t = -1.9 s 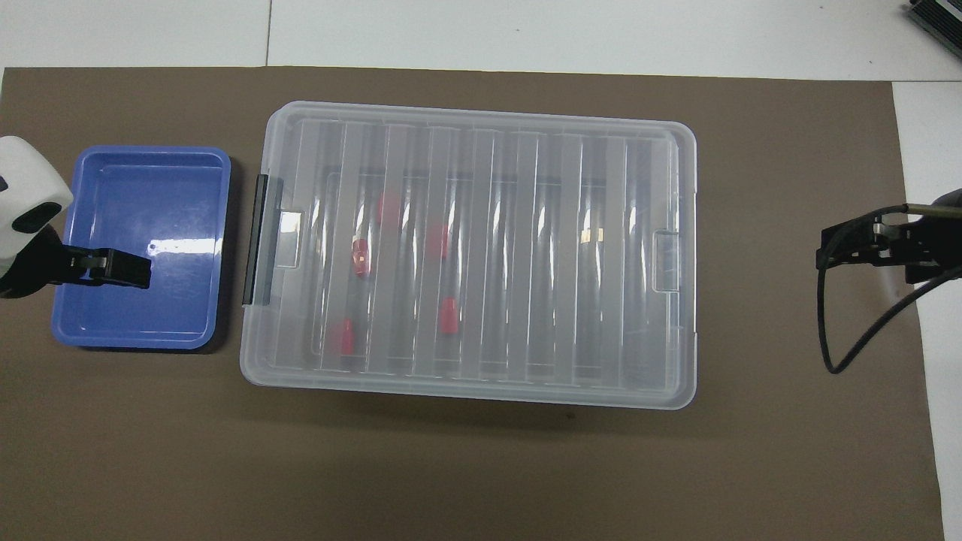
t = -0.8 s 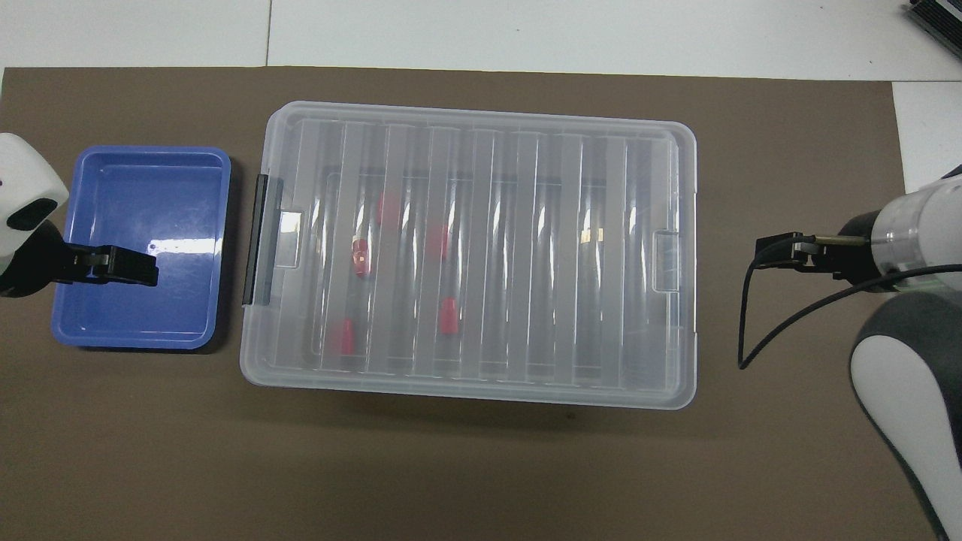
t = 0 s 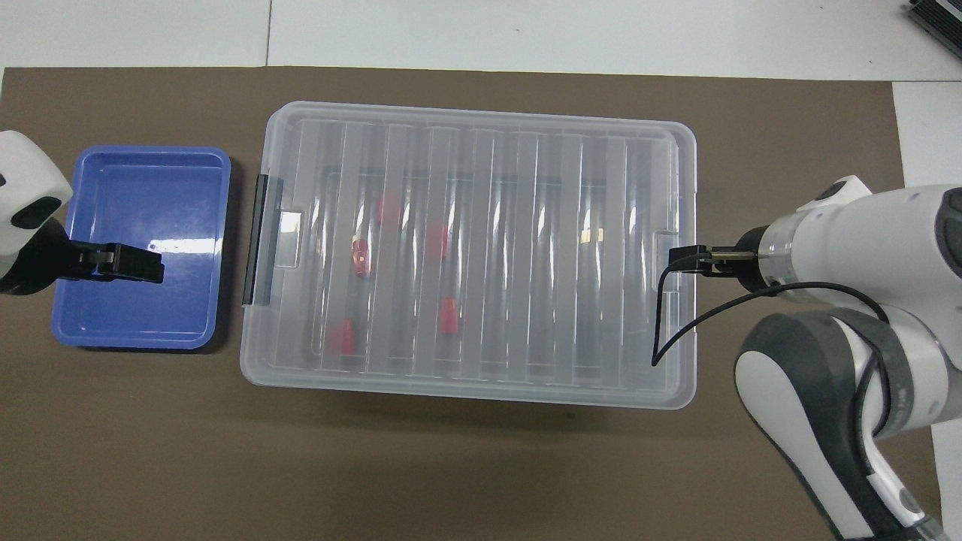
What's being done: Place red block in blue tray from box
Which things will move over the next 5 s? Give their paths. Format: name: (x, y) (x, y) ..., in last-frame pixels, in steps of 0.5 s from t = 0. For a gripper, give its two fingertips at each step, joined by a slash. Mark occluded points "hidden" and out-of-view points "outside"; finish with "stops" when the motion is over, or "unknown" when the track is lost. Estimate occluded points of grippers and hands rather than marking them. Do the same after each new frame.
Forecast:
clear ribbed plastic lid: (472, 254) (472, 254) (490, 254) (554, 256) (596, 258) (643, 263) stops
robot's left gripper: (154, 271)/(75, 269) (153, 265)/(74, 264) (169, 247)/(92, 254) (209, 240)/(134, 248) (310, 227)/(244, 247) (363, 219)/(306, 241) (375, 238)/(325, 251) (387, 248)/(345, 255) (382, 249)/(349, 254) (380, 249)/(347, 253) (372, 248)/(352, 251)
robot's right gripper: (740, 270)/(678, 265) (744, 281)/(683, 275) (761, 281)/(700, 276) (824, 279)/(764, 274) (867, 280)/(807, 279) (917, 284)/(855, 286) (922, 283)/(860, 286) (921, 281)/(851, 276) (914, 261)/(833, 247) (925, 240)/(838, 222) (906, 253)/(823, 233)

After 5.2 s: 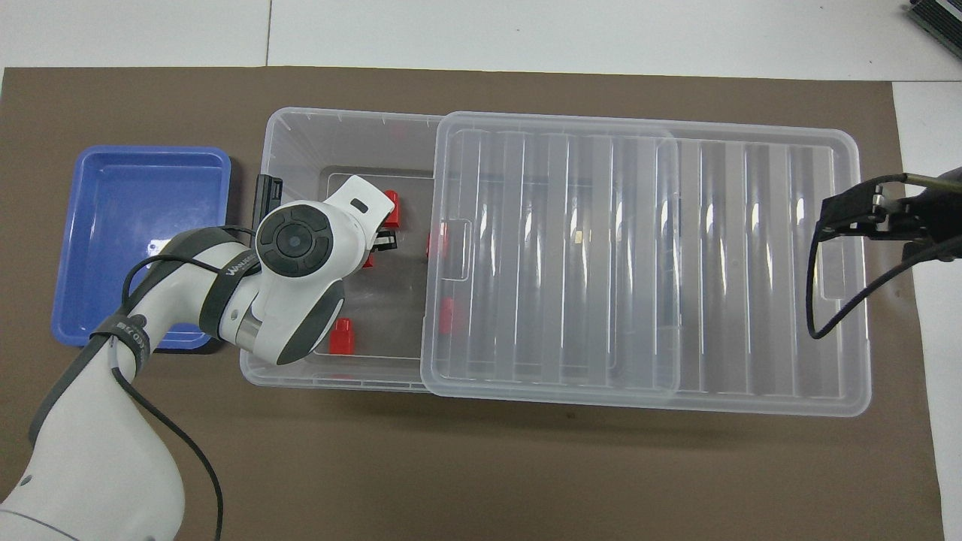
clear ribbed plastic lid: (643, 263) (643, 263) (643, 263) (643, 263) (643, 263) (643, 263) (643, 263) (631, 261) (563, 258) (507, 255) (484, 254)
red block: (361, 252) (322, 238) (212, 231) (103, 213) (93, 213) (108, 224) (140, 239) stops
robot's left gripper: (368, 242)/(349, 245) (334, 225)/(312, 230) (222, 217)/(194, 221) (118, 193)/(91, 193) (77, 204)/(52, 203) (121, 218)/(98, 216) (147, 234)/(127, 232) (153, 234)/(119, 232) (146, 228)/(102, 225) (130, 224)/(72, 218) (81, 239)/outside
robot's right gripper: (905, 253)/(822, 233) (899, 257)/(817, 239) (897, 258)/(816, 240) (899, 258)/(818, 249) (891, 269)/(866, 263) (885, 287)/(885, 287) (875, 283)/(875, 283) (856, 274)/(856, 274) (788, 270)/(788, 270) (734, 285)/(734, 285) (710, 289)/(709, 289)

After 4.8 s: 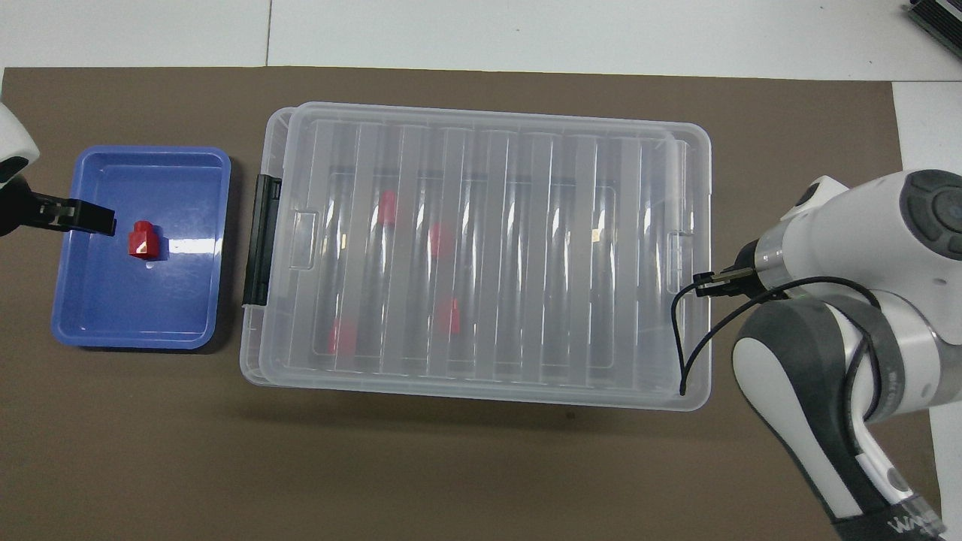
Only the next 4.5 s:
clear ribbed plastic lid: (489, 254) (480, 254) (468, 252) stops
robot's left gripper: (104, 224)/(34, 218) (85, 246)/(0, 236) (103, 266)/(20, 256) (146, 274)/(62, 270) (133, 274)/(48, 272) stops
robot's right gripper: (715, 288)/(714, 288) (709, 289)/(708, 289) (698, 287)/(697, 287) (731, 282)/(718, 281) (847, 269)/(779, 249) (907, 257)/(826, 235) (918, 265)/(834, 249) (926, 260)/(842, 244) (915, 262)/(833, 247) (915, 261)/(833, 248)

